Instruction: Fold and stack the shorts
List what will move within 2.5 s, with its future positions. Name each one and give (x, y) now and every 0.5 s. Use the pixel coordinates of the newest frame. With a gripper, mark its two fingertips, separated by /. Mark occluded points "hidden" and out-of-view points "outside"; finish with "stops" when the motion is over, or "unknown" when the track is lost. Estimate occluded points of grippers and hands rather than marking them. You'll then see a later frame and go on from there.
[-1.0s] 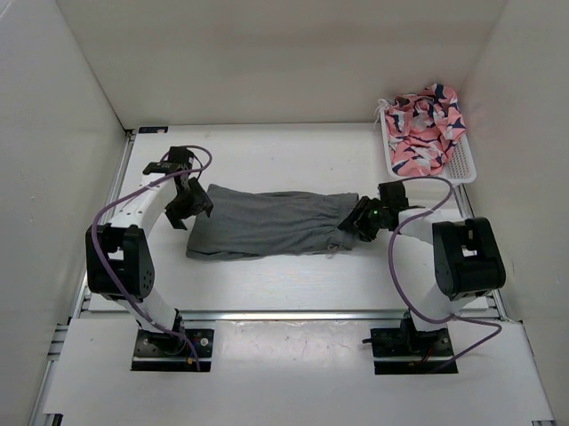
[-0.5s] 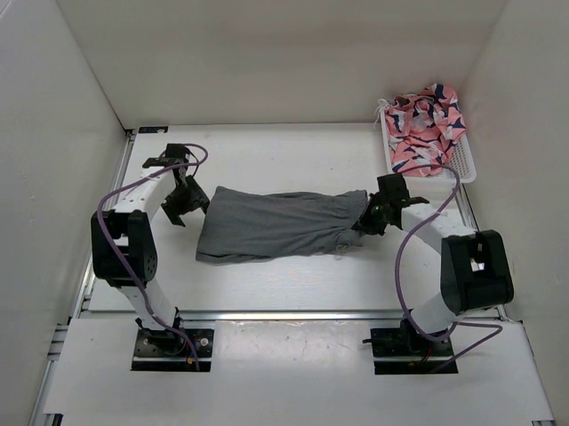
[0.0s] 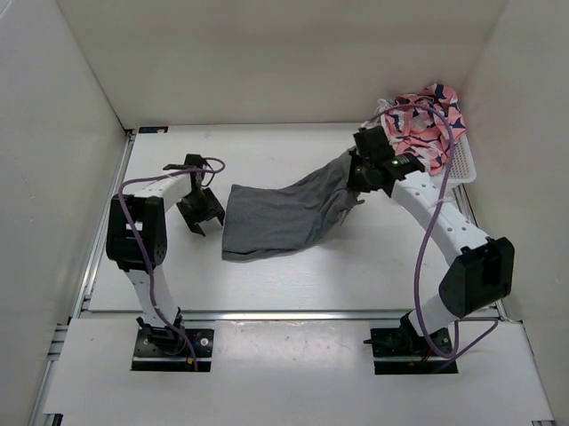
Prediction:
grey shorts: (287, 213) (269, 221) (262, 224) stops
robot's left gripper: (205, 234)/(221, 224) (210, 236)/(225, 228) (208, 237)/(227, 226) (181, 213)/(201, 201) (222, 203)/(234, 200) (203, 182)/(224, 176)
robot's right gripper: (348, 186)/(350, 187) (289, 190)/(291, 189) (243, 204)/(265, 197) (294, 201)/(295, 201) (287, 220)/(288, 220) (290, 189)/(319, 190)

